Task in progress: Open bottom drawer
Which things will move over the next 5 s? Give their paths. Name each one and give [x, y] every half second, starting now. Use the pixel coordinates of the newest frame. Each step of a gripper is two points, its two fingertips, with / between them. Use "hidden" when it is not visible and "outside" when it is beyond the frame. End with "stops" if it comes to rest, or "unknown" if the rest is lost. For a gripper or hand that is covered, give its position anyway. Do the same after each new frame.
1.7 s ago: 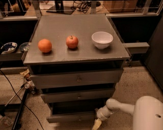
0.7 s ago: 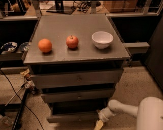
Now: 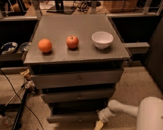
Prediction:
robot gripper: [97, 111]/[95, 129] [96, 113]/[97, 129] [96, 115]/[99, 129] [96, 114]/[99, 129] [96, 112]/[98, 129] [96, 110]/[96, 129] [95, 109]/[95, 129] [95, 111]/[95, 129] stops

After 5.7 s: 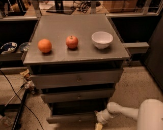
robot gripper: [94, 111]/[96, 129] [95, 112]/[97, 129] [95, 113]/[98, 129] [94, 110]/[95, 129] [94, 107]/[93, 128] [93, 105]/[93, 127] [92, 108]/[92, 129] [93, 109]/[91, 129] [93, 110]/[91, 125] [93, 110]/[91, 121] [93, 111]/[91, 121]

